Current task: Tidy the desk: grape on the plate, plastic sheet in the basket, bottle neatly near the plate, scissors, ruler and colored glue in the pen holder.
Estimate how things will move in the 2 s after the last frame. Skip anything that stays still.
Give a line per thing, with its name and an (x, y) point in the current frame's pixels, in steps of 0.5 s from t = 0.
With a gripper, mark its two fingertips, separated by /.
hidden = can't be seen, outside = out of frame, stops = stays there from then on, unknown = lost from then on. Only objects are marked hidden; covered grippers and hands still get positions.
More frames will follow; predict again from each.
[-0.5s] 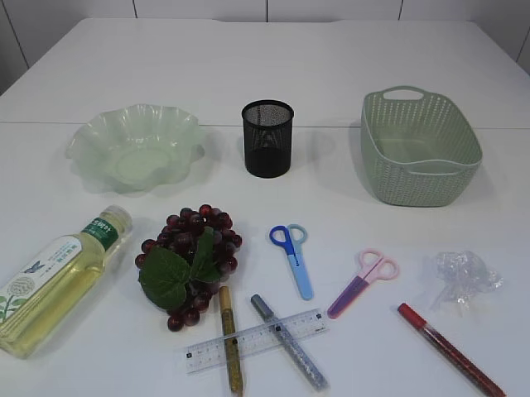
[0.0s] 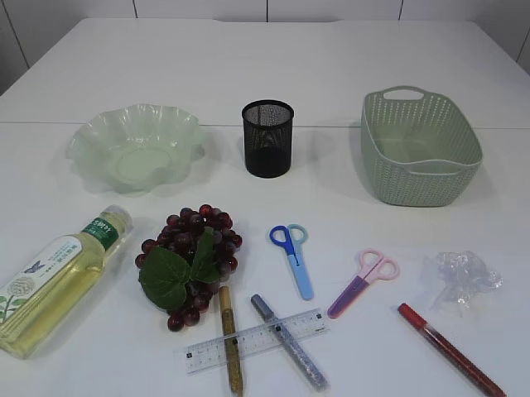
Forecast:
robot's left gripper: outside outside outside outside (48, 147)/(100, 148)

